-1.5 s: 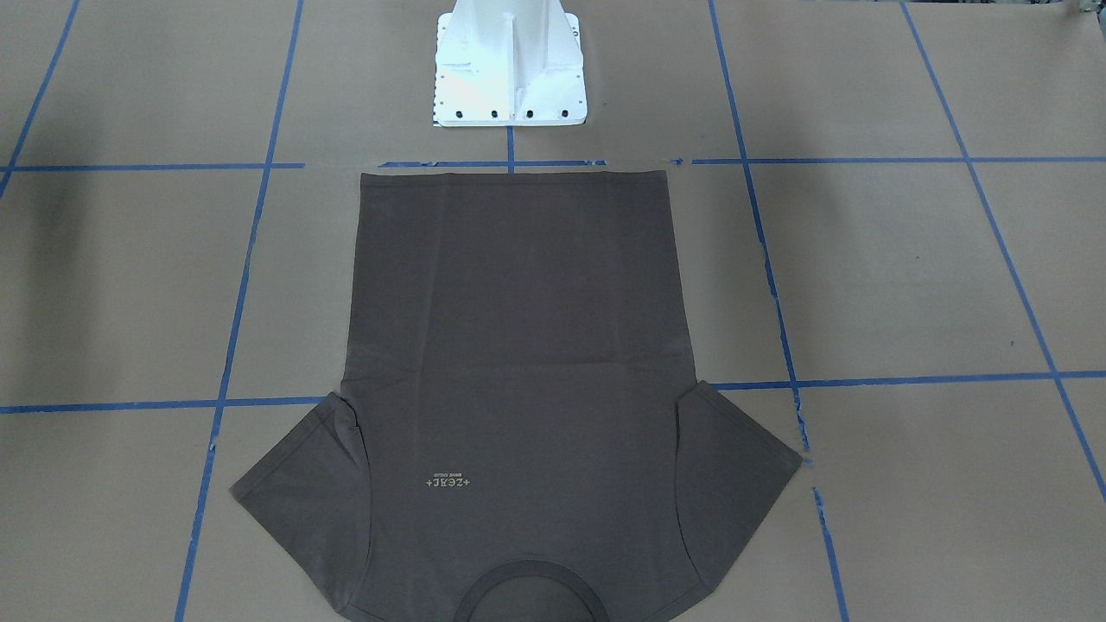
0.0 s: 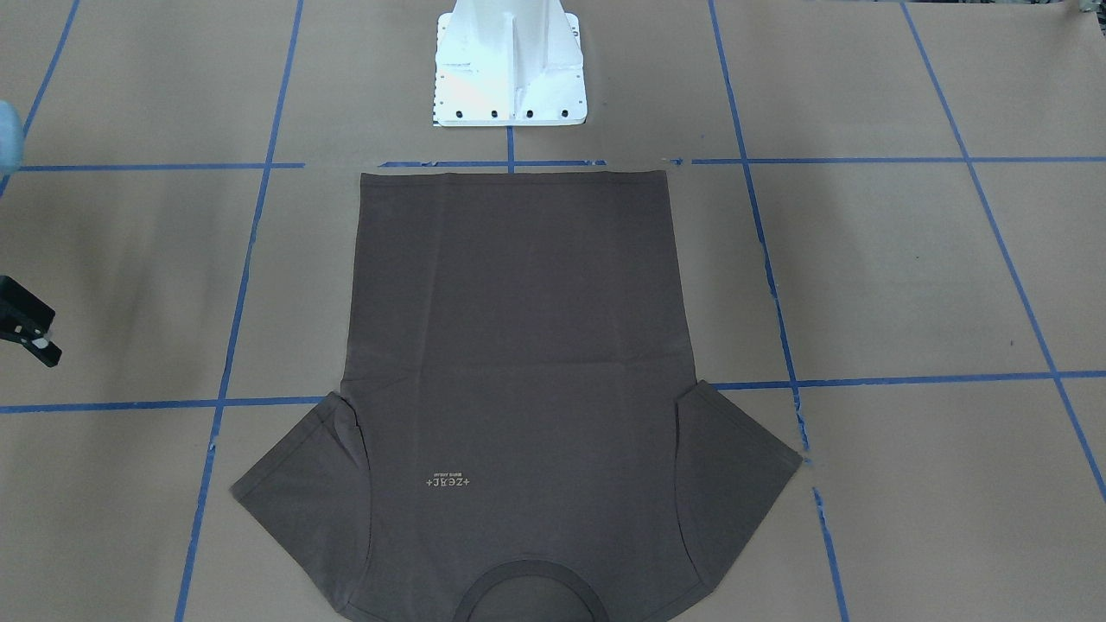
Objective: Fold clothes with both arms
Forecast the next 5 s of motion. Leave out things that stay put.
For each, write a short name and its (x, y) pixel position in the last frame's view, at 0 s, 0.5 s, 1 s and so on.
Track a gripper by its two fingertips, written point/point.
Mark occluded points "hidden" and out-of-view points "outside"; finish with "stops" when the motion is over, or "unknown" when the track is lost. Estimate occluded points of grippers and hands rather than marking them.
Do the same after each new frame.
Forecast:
robot's right gripper: (54, 361)/outside (122, 443)/(46, 457) (192, 479)/(132, 487) (252, 479)/(202, 485) (257, 487)/(212, 492) (262, 494)/(217, 498) (268, 491)/(224, 496) (267, 490)/(226, 494) (264, 493)/(232, 495) (270, 499)/(263, 499) (282, 499)/(281, 499)

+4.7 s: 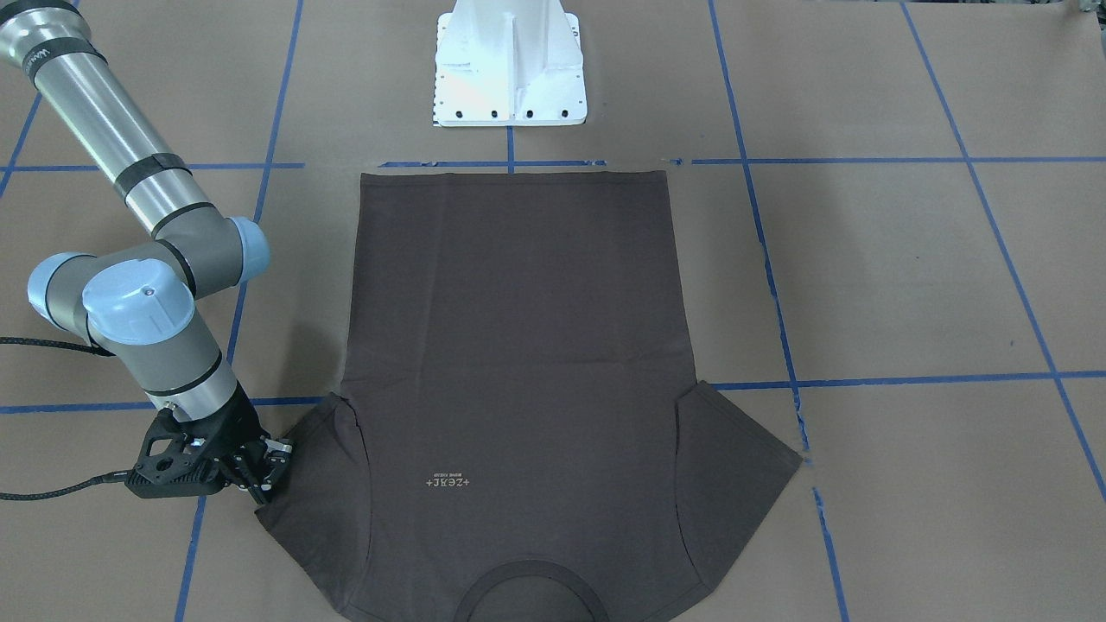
robot's left gripper: outside outside outside outside outside/(1073, 284) (953, 380)/(891, 365) (842, 443)/(803, 441) (808, 458)/(773, 459) (803, 459)/(773, 460) (807, 461)/(776, 462) (795, 463)/(781, 463)
robot's right gripper: (270, 499)/(269, 499) (304, 498)/(303, 498) (415, 476)/(414, 476) (444, 468)/(411, 469) (360, 475)/(280, 485) (149, 459)/(59, 484) (103, 453)/(11, 479) stops

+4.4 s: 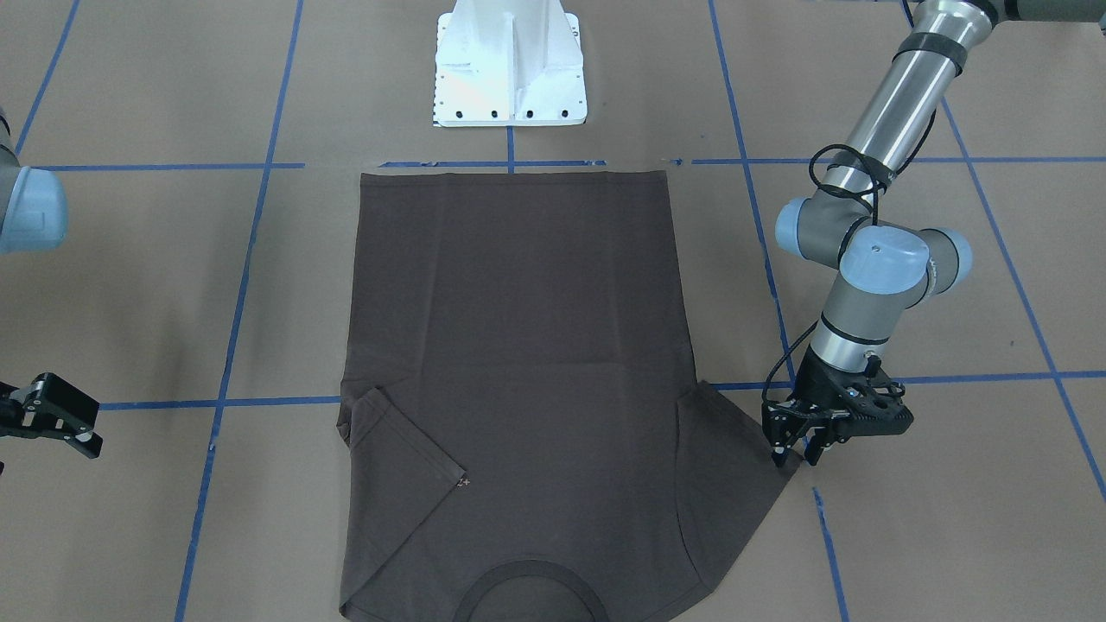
robot's left gripper: (807, 461)/(776, 462) (800, 462)/(778, 463) (778, 467)/(777, 467) (708, 471)/(707, 471) (644, 454)/(643, 454) (648, 442)/(622, 443) (675, 356)/(612, 349) (665, 250)/(610, 240) (671, 177)/(623, 173) (664, 161)/(628, 162) (665, 164)/(630, 164)
robot's right gripper: (96, 452)/(5, 476) (95, 451)/(5, 475) (95, 451)/(4, 474) (94, 451)/(4, 474) (94, 451)/(4, 474) (107, 444)/(18, 466) (272, 344)/(200, 355) (359, 214)/(301, 219) (372, 165)/(318, 168) (374, 158)/(321, 162) (375, 155)/(322, 160)

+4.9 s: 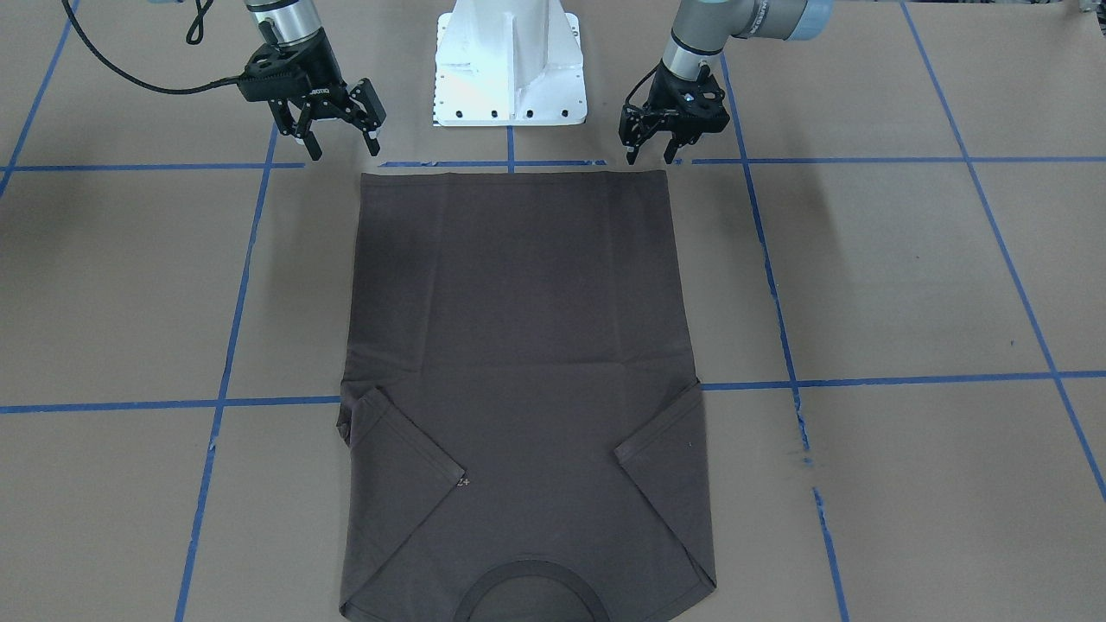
robot's left gripper: (664, 164)/(630, 163) (666, 168)/(632, 167) (667, 172)/(635, 171) (670, 176)/(637, 175) (665, 179)/(635, 178) (648, 180)/(638, 179) (643, 180)/(642, 180) stops
robot's right gripper: (375, 155)/(322, 160) (375, 155)/(322, 160) (376, 153)/(323, 158) (376, 152)/(323, 158) (376, 152)/(323, 158) (376, 152)/(323, 158) (380, 153)/(330, 156) (383, 168)/(354, 164) (385, 176)/(356, 172) (382, 181)/(354, 176) (369, 184)/(367, 184)

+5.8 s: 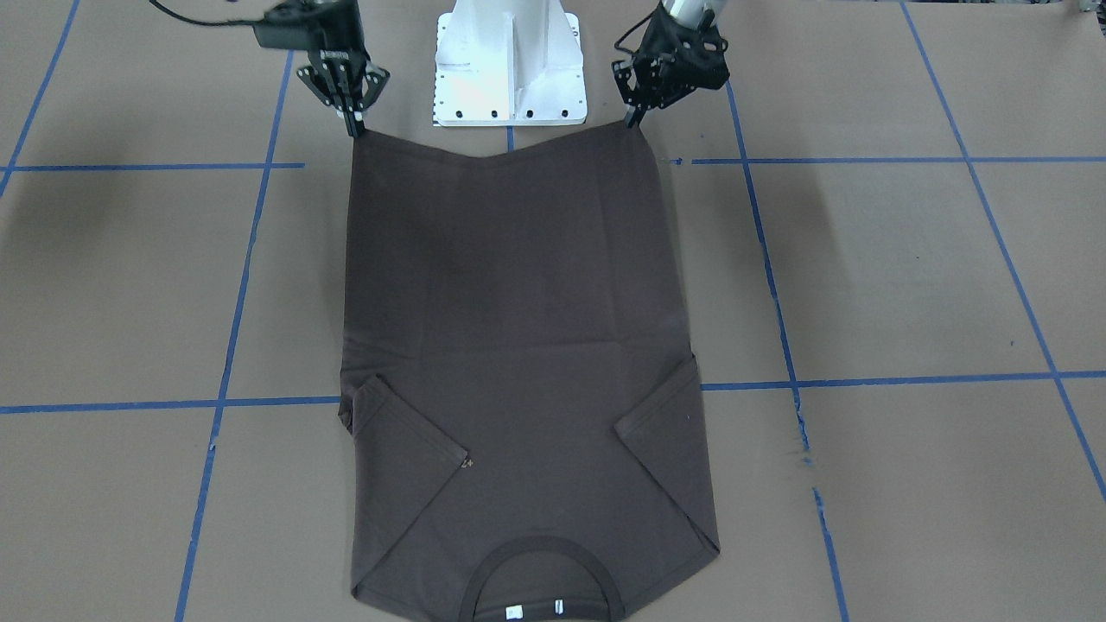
dark brown T-shirt: (524, 384) (528, 350) (532, 317) (535, 334) (539, 361) (540, 366) (540, 367) (541, 368) (541, 368) (541, 368) (551, 371)
robot's left gripper: (630, 126)/(629, 126) (652, 25)/(650, 25) (671, 131)/(669, 131) (710, 258)/(708, 258) (707, 359)/(705, 360) (710, 402)/(708, 403) (709, 405)/(704, 405) (741, 347)/(687, 341) (715, 273)/(662, 268) (694, 261)/(656, 258) (679, 260)/(671, 259)
robot's right gripper: (359, 138)/(358, 138) (327, 50)/(325, 50) (347, 108)/(346, 108) (343, 243)/(341, 243) (352, 385)/(350, 384) (356, 431)/(355, 431) (358, 436)/(346, 432) (378, 428)/(318, 418) (380, 420)/(313, 411) stops

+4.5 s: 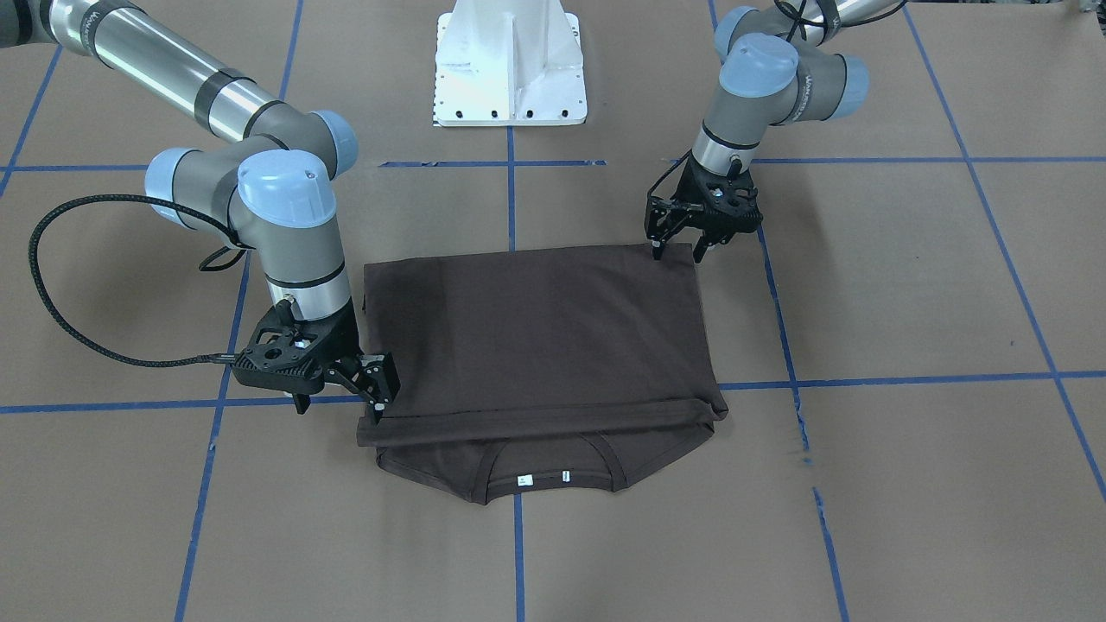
dark brown T-shirt: (541, 368) (551, 371) (562, 374) (595, 395) (629, 422) (638, 434) (647, 446) stops
robot's left gripper: (694, 261)/(656, 258) (677, 260)/(673, 259) (687, 267)/(686, 267) (779, 361)/(778, 361) (816, 493)/(815, 493) (831, 545)/(822, 544) (880, 536)/(818, 527) (892, 527)/(815, 515) stops
robot's right gripper: (376, 420)/(310, 411) (374, 420)/(308, 410) (373, 420)/(306, 411) (371, 421)/(304, 411) (371, 420)/(305, 410) (384, 414)/(317, 405) (451, 423)/(387, 410) (498, 420)/(447, 408) (501, 408)/(459, 399) (495, 405)/(469, 400) (485, 402)/(484, 402)

